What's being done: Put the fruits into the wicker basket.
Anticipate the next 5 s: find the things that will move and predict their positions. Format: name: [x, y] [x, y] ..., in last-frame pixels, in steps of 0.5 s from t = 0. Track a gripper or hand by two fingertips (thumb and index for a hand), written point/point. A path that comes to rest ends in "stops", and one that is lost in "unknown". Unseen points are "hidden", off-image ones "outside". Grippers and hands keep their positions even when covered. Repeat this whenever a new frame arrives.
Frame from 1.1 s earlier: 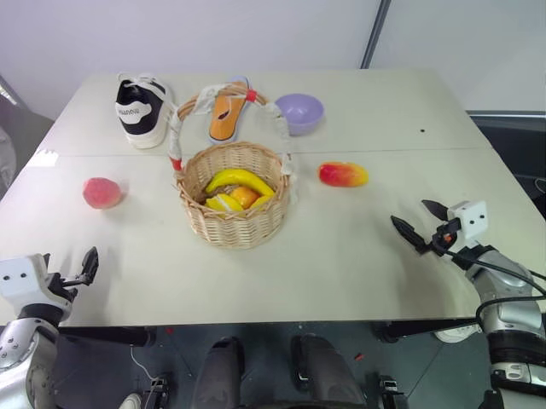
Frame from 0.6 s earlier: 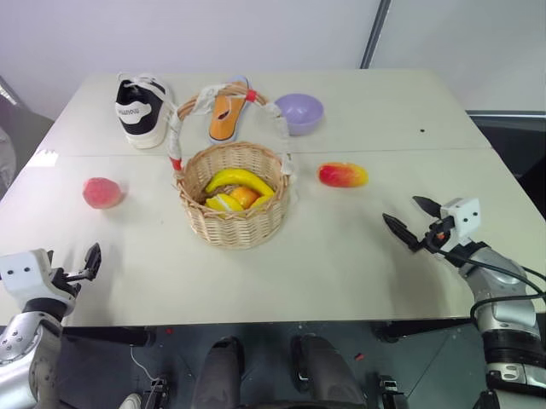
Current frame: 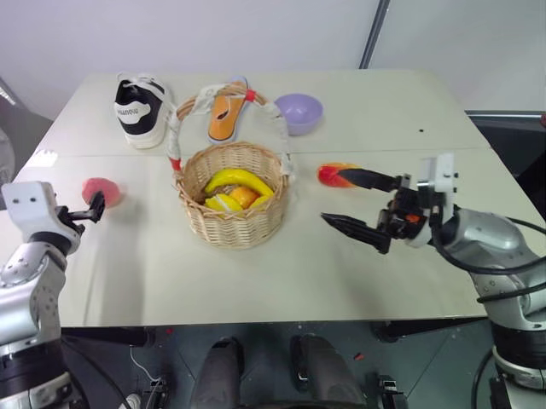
pink peach: [102, 193] [102, 193] [97, 190] [169, 177] [214, 173] [212, 181] [214, 181] [214, 181] [214, 182] [210, 183] [223, 176]
red-yellow mango: [343, 175] [343, 175] [343, 175] [343, 175] [343, 175] [343, 175] [315, 172] [270, 167] [232, 166] [227, 180] [241, 173]
wicker basket: [233, 181] [233, 181] [233, 181] [233, 181] [233, 181] [233, 181] [233, 181] [233, 181] [232, 181] [227, 181] [244, 172]
left gripper: [54, 193]/[101, 192] [78, 185]/[117, 184] [78, 185]/[113, 188] [155, 172]/[189, 184] [218, 167]/[243, 194] [230, 185]/[251, 219] [219, 190]/[239, 224] [193, 189]/[216, 219] [173, 189]/[198, 216] [174, 193]/[200, 220] [183, 194]/[208, 221]
right gripper: [321, 215]/[337, 172] [276, 231]/[289, 182] [277, 228]/[292, 180] [296, 213]/[313, 167] [319, 198]/[339, 161] [328, 193]/[347, 160] [301, 190]/[317, 157] [259, 184]/[272, 153] [231, 181]/[245, 149] [262, 188]/[282, 151] [289, 160]/[303, 139]
human hand: outside [540, 132]/[533, 133] [525, 138]/[517, 141] [511, 135]/[504, 138] [485, 114]/[479, 118] [473, 111]/[466, 114] [483, 123]/[476, 126] [502, 137]/[493, 142] [517, 149]/[508, 154] [522, 146]/[513, 152] [525, 146]/[515, 152]

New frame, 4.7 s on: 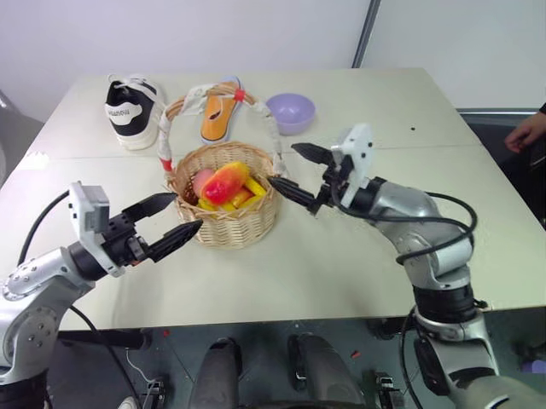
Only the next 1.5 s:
pink peach: [209, 183] [232, 170] [356, 127] [377, 135]
red-yellow mango: [225, 182] [251, 167] [382, 120] [403, 130]
wicker basket: [225, 181] [256, 165] [384, 125] [404, 134]
left gripper: [177, 195]/[203, 222] [187, 193]/[211, 220] [200, 187]/[224, 216] [203, 185]/[226, 210]
right gripper: [267, 177]/[291, 146] [303, 148]/[311, 135] [433, 116]/[435, 109] [444, 133]/[448, 126]

